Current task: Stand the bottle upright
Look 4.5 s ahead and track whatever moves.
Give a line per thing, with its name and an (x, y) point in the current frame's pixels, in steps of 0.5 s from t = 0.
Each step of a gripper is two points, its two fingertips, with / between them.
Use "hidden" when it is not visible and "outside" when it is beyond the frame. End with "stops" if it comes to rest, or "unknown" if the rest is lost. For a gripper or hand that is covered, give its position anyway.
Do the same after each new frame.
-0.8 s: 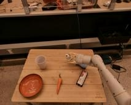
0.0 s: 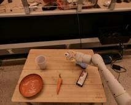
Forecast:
small white bottle: (68, 56) (68, 56) (69, 55) (69, 56) (69, 58) (69, 60) (68, 62) (67, 64) (64, 65) (62, 65)
robot's right gripper: (67, 56)/(67, 55) (67, 56)/(67, 56) (68, 54)/(68, 53) (69, 53)/(69, 52) (69, 57)/(69, 56) (67, 59)/(68, 59) (65, 64)/(66, 58) (64, 70)/(66, 57) (64, 72)/(65, 59) (65, 72)/(66, 59)

